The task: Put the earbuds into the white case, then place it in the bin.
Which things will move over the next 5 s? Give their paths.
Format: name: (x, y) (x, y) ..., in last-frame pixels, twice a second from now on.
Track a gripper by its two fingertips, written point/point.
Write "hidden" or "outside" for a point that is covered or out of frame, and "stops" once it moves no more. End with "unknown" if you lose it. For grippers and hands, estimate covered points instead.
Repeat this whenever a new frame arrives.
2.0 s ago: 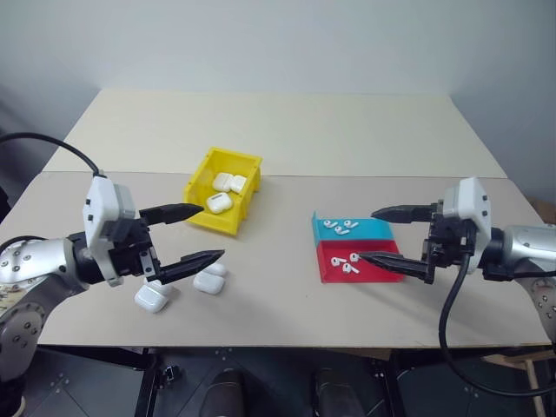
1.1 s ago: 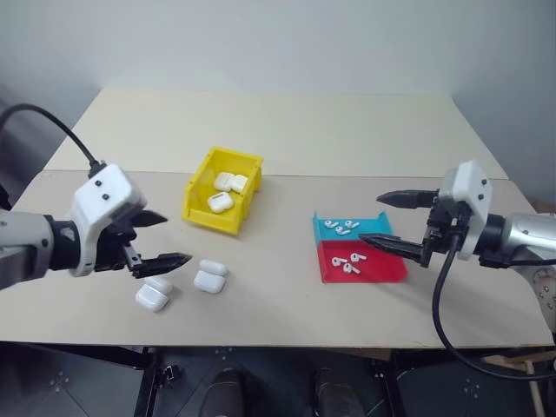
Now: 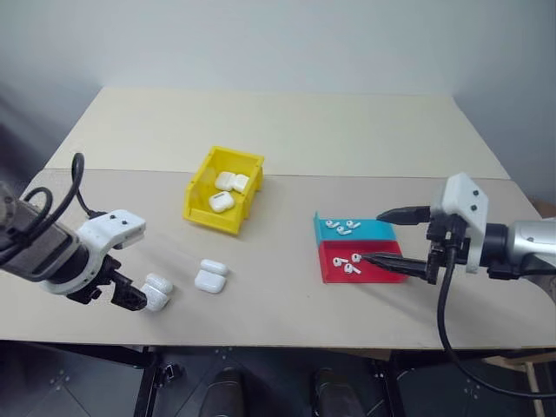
white earbud charging case: (153, 294) (153, 294) (158, 293) (146, 281) (131, 265) (165, 211) (221, 184) (259, 215) stops
left gripper: (121, 265)/(145, 303) (148, 279)/(167, 307) (153, 283)/(175, 309) (142, 272)/(164, 294) (128, 255)/(149, 276) (163, 204)/(190, 223) (217, 177)/(246, 204) (259, 202)/(278, 244) stops
right gripper: (376, 217)/(361, 255) (383, 212)/(369, 251) (383, 213)/(370, 252) (381, 214)/(368, 253) (379, 215)/(366, 255) (375, 216)/(360, 256) (370, 229)/(360, 263) (360, 255)/(355, 275) (352, 260)/(347, 275) (349, 262)/(345, 274) (346, 264)/(343, 272)

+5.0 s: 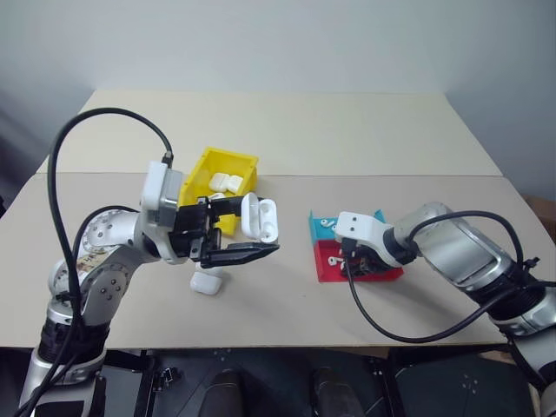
white earbud charging case: (259, 218) (260, 213) (279, 200) (309, 190) (316, 191) (314, 193) (310, 191) (285, 188) (278, 190) stops
white earbud: (346, 268) (354, 250) (347, 195) (331, 148) (319, 168) (318, 175) (316, 182) (291, 178) (284, 180) stops
left gripper: (260, 205)/(280, 247) (260, 200)/(280, 242) (279, 188)/(298, 228) (310, 181)/(327, 219) (316, 182)/(333, 221) (314, 185)/(333, 224) (310, 183)/(328, 221) (285, 179)/(303, 215) (278, 180)/(297, 218) stops
right gripper: (346, 264)/(343, 272) (354, 247)/(351, 255) (346, 192)/(341, 201) (330, 143)/(322, 155) (319, 162)/(310, 174) (318, 165)/(308, 182) (327, 162)/(314, 194) (346, 184)/(341, 202) (336, 207)/(339, 223) (334, 220)/(334, 233) (332, 221)/(332, 232)

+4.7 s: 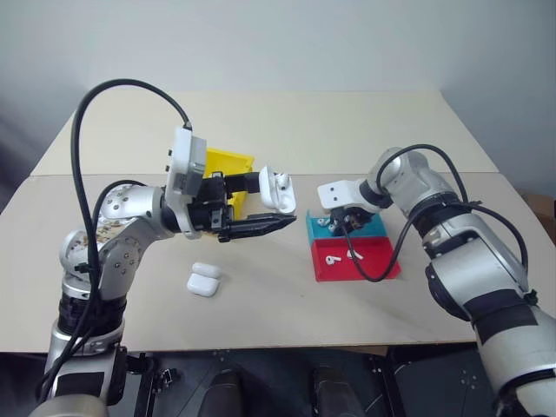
white earbud charging case: (277, 190) (277, 191) (282, 187) (296, 178) (303, 174) (303, 174) (306, 172) (316, 182) (323, 194) (295, 178) (237, 145)
white earbud: (282, 181) (282, 181) (287, 178) (301, 169) (308, 165) (308, 166) (311, 164) hidden hidden hidden hidden
white earbud: (334, 228) (332, 226) (336, 202) (351, 147) (331, 155) (315, 179) (314, 179) (323, 188) (332, 198) hidden hidden
left gripper: (276, 181)/(296, 218) (276, 182)/(296, 219) (281, 179)/(301, 215) (295, 171)/(314, 206) (303, 168)/(321, 202) (304, 169)/(321, 202) (306, 167)/(323, 199) (315, 175)/(332, 206) (321, 186)/(337, 215) (291, 171)/(309, 196) (228, 142)/(257, 157)
right gripper: (333, 222)/(334, 235) (332, 220)/(331, 231) (336, 197)/(334, 207) (350, 141)/(344, 152) (330, 148)/(322, 163) (313, 168)/(305, 191) (328, 165)/(320, 189) (318, 170)/(314, 182) (309, 181)/(307, 186) (340, 181)/(338, 186) (361, 181)/(358, 184)

